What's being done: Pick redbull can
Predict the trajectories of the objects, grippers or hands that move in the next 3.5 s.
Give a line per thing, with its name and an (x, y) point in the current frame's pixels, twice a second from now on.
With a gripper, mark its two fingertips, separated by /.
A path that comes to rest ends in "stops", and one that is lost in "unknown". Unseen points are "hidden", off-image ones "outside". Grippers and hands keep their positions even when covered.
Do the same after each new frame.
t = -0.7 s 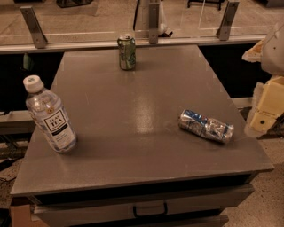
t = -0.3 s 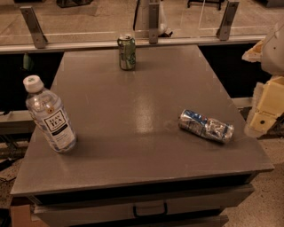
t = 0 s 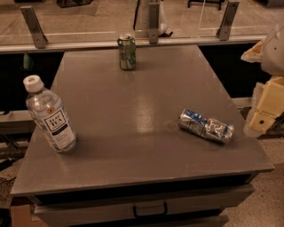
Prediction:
blue and silver Red Bull can: (206, 126) (206, 126) (206, 126) (205, 125) (205, 125) (201, 116) (196, 104) (192, 96)
robot gripper: (250, 134)/(243, 58) (233, 139)/(229, 72) (221, 140)/(220, 86) (211, 139)/(212, 100) (202, 139)/(205, 114) (198, 128)/(200, 110) (193, 117)/(194, 97) (190, 108)/(190, 88)

